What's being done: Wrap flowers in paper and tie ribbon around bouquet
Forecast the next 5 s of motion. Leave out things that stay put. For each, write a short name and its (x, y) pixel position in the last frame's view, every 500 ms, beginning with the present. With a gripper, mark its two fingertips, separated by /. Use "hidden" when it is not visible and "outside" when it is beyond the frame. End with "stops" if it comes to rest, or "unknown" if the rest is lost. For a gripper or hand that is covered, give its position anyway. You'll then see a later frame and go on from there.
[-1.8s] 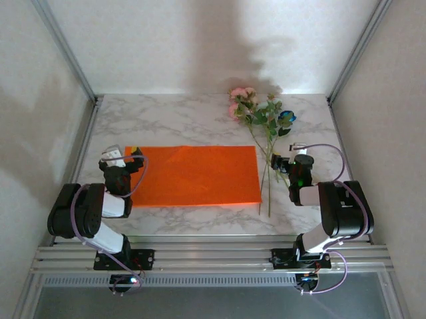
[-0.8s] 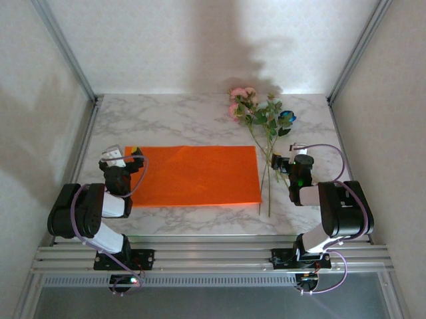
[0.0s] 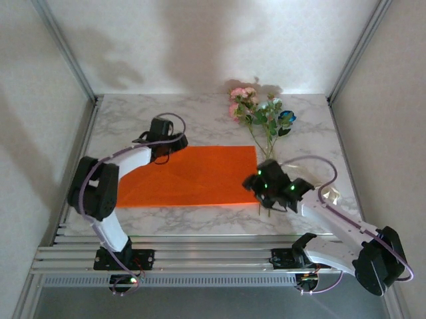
orange wrapping paper: (189, 176) (189, 176) (187, 174) (187, 158) (187, 143) (192, 140) (204, 153) (211, 161) (205, 159) (196, 150) (199, 163)
robot's left gripper: (172, 145)/(183, 141) (178, 160)/(188, 156) (174, 153)/(184, 149) (153, 147)/(162, 141) (146, 153)/(155, 146) (152, 165)/(157, 160) (180, 190)/(184, 185) (173, 152)/(178, 146) (172, 159)/(178, 154) (168, 181)/(173, 174) (167, 169)/(172, 162)
robot's right gripper: (246, 185)/(257, 197) (246, 202)/(251, 215) (246, 199)/(246, 199) (239, 165)/(239, 165) (234, 113)/(234, 114) (229, 113)/(240, 119) (247, 151)/(260, 163) (246, 157)/(257, 168) (242, 151)/(243, 151) (220, 120)/(220, 121) (221, 134)/(235, 135)

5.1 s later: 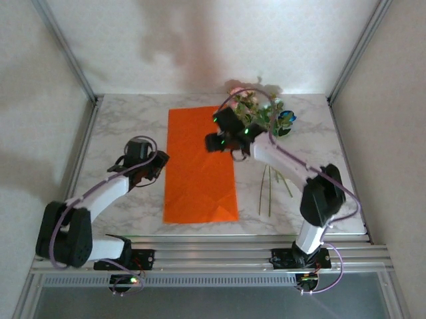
orange wrapping paper: (200, 166) (200, 166) (199, 166) (197, 166) (196, 167) (203, 161) (212, 155) (209, 158) (202, 161) (192, 164) (184, 167)
robot's left gripper: (162, 166)/(166, 159) (150, 206)/(150, 205) (152, 206)/(152, 206) (155, 201)/(155, 201) (173, 197)/(173, 197) (170, 193)/(170, 193) (144, 168)/(144, 168) (177, 149)/(177, 149) (165, 172)/(165, 172) (140, 165)/(140, 165) (173, 167)/(173, 167)
robot's right gripper: (210, 144)/(224, 142) (173, 227)/(185, 213) (168, 227)/(179, 213) (178, 210)/(178, 210) (192, 190)/(193, 190) (256, 190)/(256, 190) (241, 222)/(250, 223) (233, 170)/(243, 172) (225, 180)/(233, 181) (208, 191)/(221, 193) (264, 141)/(274, 144)

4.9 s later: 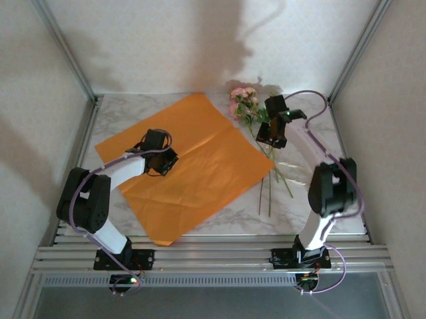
orange wrapping paper: (184, 167) (184, 167) (184, 167) (184, 168) (186, 169) (188, 171) (190, 174) stops
white flower stem: (270, 141) (270, 141) (270, 141) (273, 126) (281, 87) (257, 90) (212, 120) (186, 138) stops
pink flower stem: (255, 133) (255, 133) (255, 133) (255, 133) (255, 133) (255, 133) (255, 133) (255, 133) (255, 133) (257, 120) (263, 87)
robot's left gripper: (175, 161)/(175, 161) (167, 176)/(167, 176) (162, 172)/(162, 172) (152, 175)/(152, 175) (154, 181)/(154, 181) (165, 192)/(165, 192) (166, 192)/(166, 192) (166, 192)/(166, 192) (164, 193)/(164, 193) stops
robot's right gripper: (261, 140)/(271, 144) (265, 147)/(274, 148) (265, 150)/(271, 151) (270, 148)/(270, 148) (293, 111)/(293, 111) (205, 125)/(205, 125) (188, 134)/(199, 136) (277, 124)/(287, 127) (251, 134)/(263, 133) (254, 136)/(258, 135) (262, 107)/(262, 107)

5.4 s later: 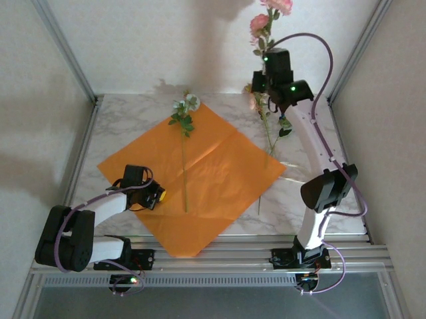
pink flower stem: (267, 61) (190, 122) (176, 128) (156, 142) (154, 142) (154, 142) (154, 142) (159, 142) (164, 143) (169, 143) (173, 144)
peach flower stem: (265, 124) (265, 124) (265, 124) (265, 124) (265, 124) (265, 123) (267, 117) (275, 85) (250, 96) (217, 118) (191, 138)
robot's left gripper: (163, 193)/(163, 193) (164, 192)/(164, 192) (166, 176)/(166, 176) (167, 179)/(167, 179) (166, 179)/(166, 179) (147, 160)/(152, 152) (156, 149)/(163, 145) (166, 148)/(166, 148) (174, 144)/(174, 144) (174, 147)/(181, 144) (165, 151)/(165, 151)
robot's right gripper: (261, 79)/(261, 79) (184, 131)/(184, 132) (172, 125)/(178, 127) (253, 108)/(261, 112) (263, 124)/(274, 127) (261, 128)/(270, 129) (267, 124)/(268, 124) (282, 88)/(282, 88) (226, 107)/(226, 107) (196, 127)/(196, 127) (189, 139)/(189, 139)

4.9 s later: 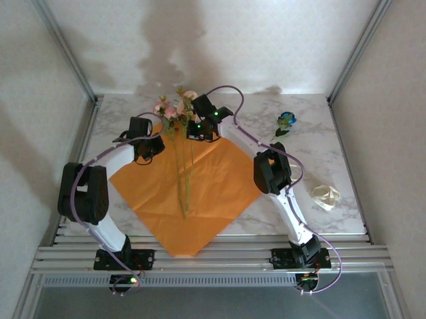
orange wrapping paper: (190, 175) (190, 175) (190, 175) (190, 175) (190, 175) (190, 175) (190, 175) (191, 175) (191, 175) (194, 172) (198, 168)
pink flower stem: (173, 144) (173, 144) (173, 144) (173, 144) (173, 144) (173, 144) (173, 144) (173, 143) (174, 143) (176, 140) (180, 137)
peach flower stem: (190, 136) (198, 149) (200, 149) (200, 149) (200, 149) (200, 149) (200, 149) (200, 148) (201, 147) (203, 144) (206, 140)
blue rose: (270, 149) (270, 149) (270, 149) (283, 131) (296, 114) (279, 110) (216, 127) (191, 136) (193, 139) (196, 138) (200, 135)
robot's left gripper: (162, 147)/(162, 147) (174, 153)/(174, 153) (173, 153)/(173, 153) (173, 154)/(173, 154) (173, 155)/(173, 155) (173, 155)/(173, 155) (173, 155)/(173, 155) (172, 152)/(172, 152) (169, 167)/(169, 167) (176, 161)/(176, 161) (178, 158)/(178, 158)
robot's right gripper: (190, 137)/(190, 138) (195, 149)/(199, 149) (265, 116)/(276, 121) (267, 140)/(276, 144) (282, 136)/(283, 136) (305, 74)/(305, 74) (184, 119)/(184, 119) (190, 120)/(203, 124) (218, 154)/(224, 156) (228, 158)/(232, 159) (234, 150)/(246, 155)

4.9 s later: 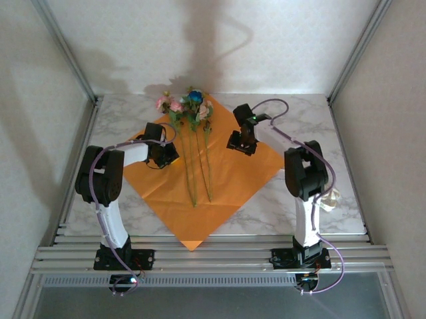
robot's left gripper: (178, 158)/(178, 158) (178, 158)/(178, 158) (180, 159)/(180, 159) (180, 159)/(180, 159) (180, 159)/(180, 159) (180, 159)/(180, 159) (181, 159)/(181, 159) (176, 160)/(179, 158) (175, 192)/(175, 192) (175, 198)/(175, 198) (173, 189)/(173, 189)
robot's right gripper: (232, 149)/(242, 152) (232, 196)/(244, 205) (222, 205)/(232, 217) (213, 195)/(226, 203) (196, 225)/(209, 212) (195, 228)/(207, 214) (199, 223)/(206, 216) (200, 221)/(204, 217) (198, 223)/(202, 220) (199, 222)/(201, 220) (201, 218)/(201, 217)

